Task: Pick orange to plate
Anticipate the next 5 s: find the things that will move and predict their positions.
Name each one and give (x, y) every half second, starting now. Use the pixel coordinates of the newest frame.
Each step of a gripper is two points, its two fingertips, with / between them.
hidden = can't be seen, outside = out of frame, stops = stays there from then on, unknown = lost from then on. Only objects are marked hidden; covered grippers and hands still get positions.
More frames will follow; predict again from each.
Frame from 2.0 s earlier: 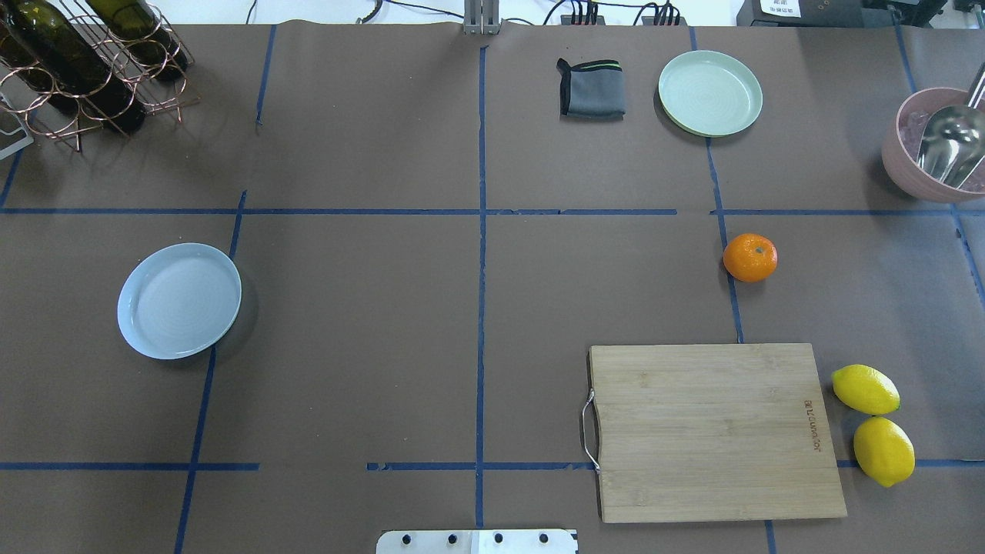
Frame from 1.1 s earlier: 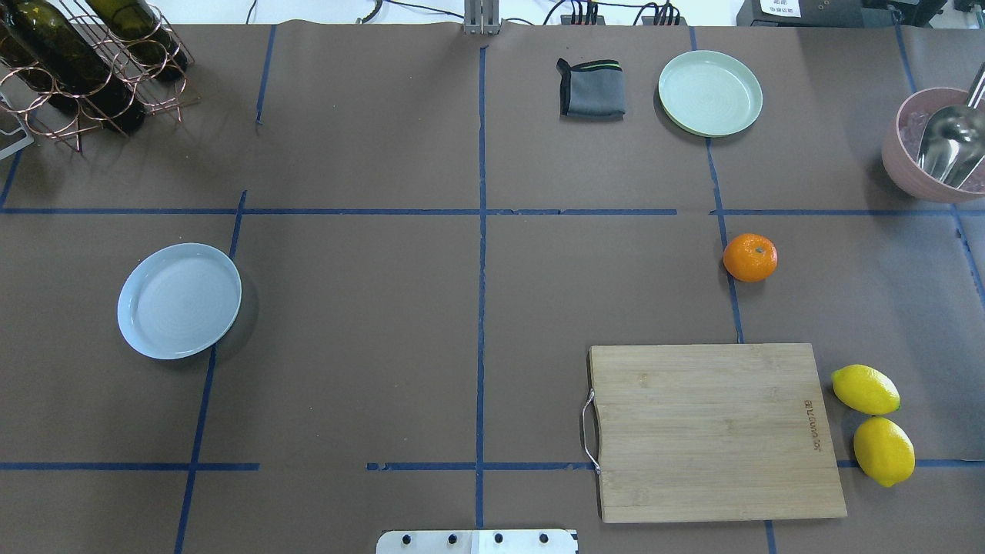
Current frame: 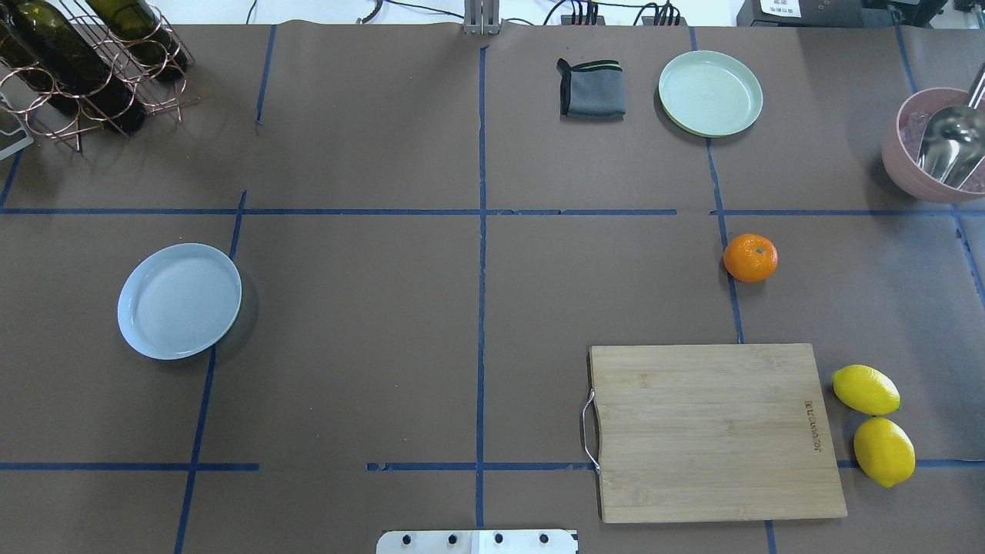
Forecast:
light blue plate: (180, 300) (180, 300) (180, 300) (180, 300) (180, 300) (231, 287) (325, 260) (437, 249) (468, 268) (479, 284) (482, 288)
left gripper: outside (83, 254)/(94, 257) (107, 271)/(117, 274) (130, 291)/(139, 295) (137, 297)/(143, 299) (183, 281)/(184, 283) (274, 249)/(275, 252) (389, 235)/(391, 238) (426, 254)/(427, 257) (442, 269)/(442, 273) (390, 233)/(387, 243)

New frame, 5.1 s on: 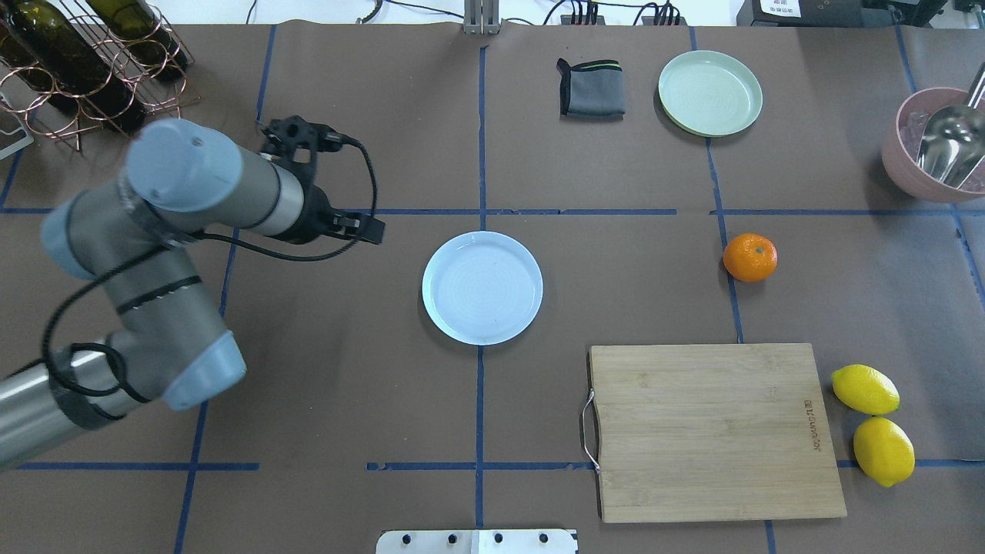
orange: (749, 257) (749, 257) (749, 257) (749, 257) (749, 257) (749, 257) (749, 257) (742, 254) (590, 253) (500, 268) (486, 287)
left gripper: (382, 228)/(379, 239) (150, 180)/(145, 188) outside outside outside outside outside outside outside outside outside
right gripper: outside (974, 205)/(979, 215) (878, 211)/(884, 222) (784, 227)/(789, 239) (730, 240)/(735, 252) (722, 251)/(728, 262) (719, 259)/(728, 268) (713, 257)/(720, 266) (550, 241)/(560, 258) (449, 256)/(466, 273) (435, 279)/(452, 292)

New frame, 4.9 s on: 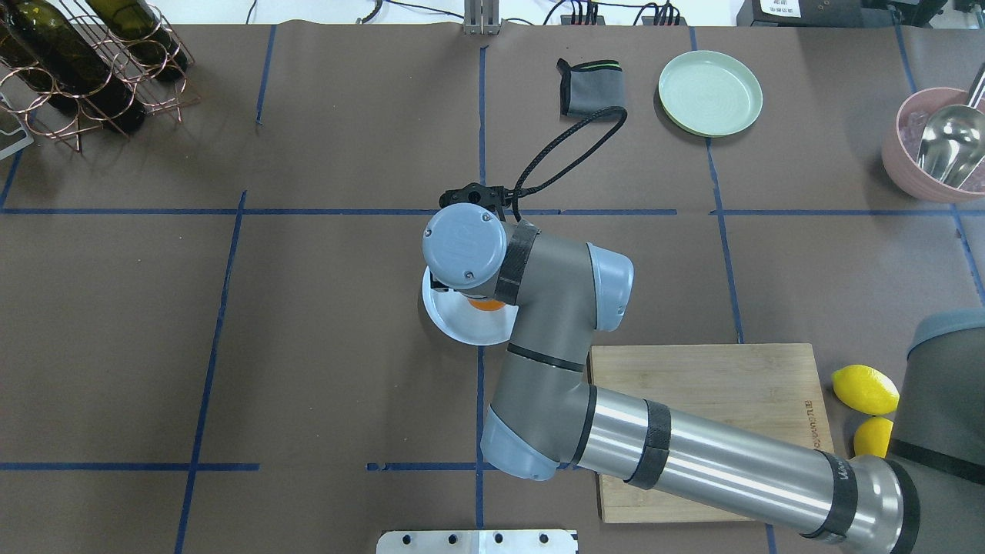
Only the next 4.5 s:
right gripper: (436, 279)/(453, 291) (434, 283)/(451, 295) (434, 267)/(447, 280) (444, 216)/(450, 232) (605, 105)/(614, 126) (850, 88)/(859, 101) outside outside outside outside

